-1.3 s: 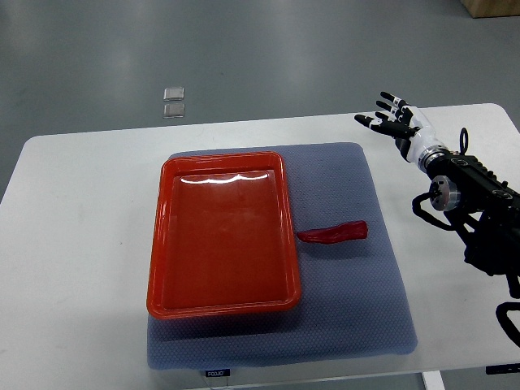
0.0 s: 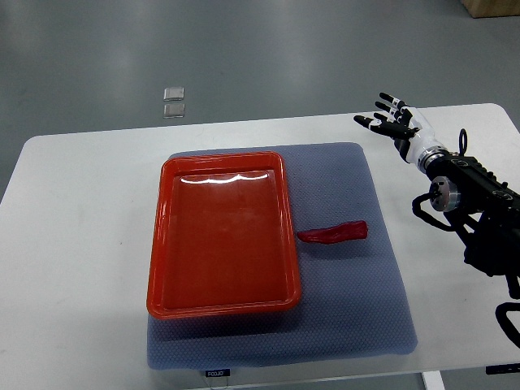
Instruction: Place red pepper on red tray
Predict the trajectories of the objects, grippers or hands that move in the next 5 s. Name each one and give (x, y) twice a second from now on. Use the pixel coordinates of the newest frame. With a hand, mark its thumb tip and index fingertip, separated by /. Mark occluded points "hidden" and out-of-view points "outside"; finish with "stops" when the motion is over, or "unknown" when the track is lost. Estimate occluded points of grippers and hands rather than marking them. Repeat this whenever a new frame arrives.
red pepper: (334, 232) (334, 232) (334, 232) (334, 232) (334, 232) (336, 233) (344, 228) (303, 170) (237, 200) (230, 221) (225, 237)
white and black robot hand: (355, 118)/(380, 94) (354, 115)/(378, 89) (330, 174)/(311, 118) (358, 240)/(310, 198) (358, 253)/(318, 226) (362, 247)/(330, 227) (357, 234)/(338, 224) (317, 177)/(298, 164) (251, 202)/(230, 190) (246, 208)/(217, 192) (250, 193)/(219, 171)

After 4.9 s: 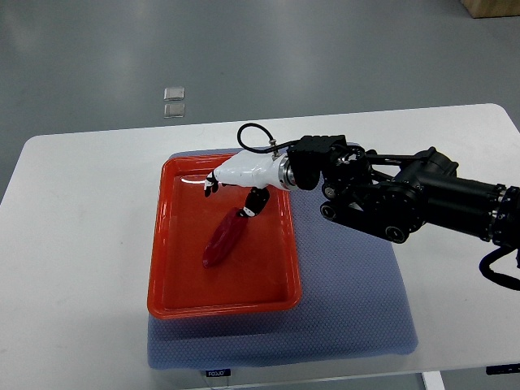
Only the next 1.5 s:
white and black robot hand: (241, 213)/(206, 194) (287, 127)/(272, 97) (342, 92)/(352, 71) (350, 98)/(370, 79)

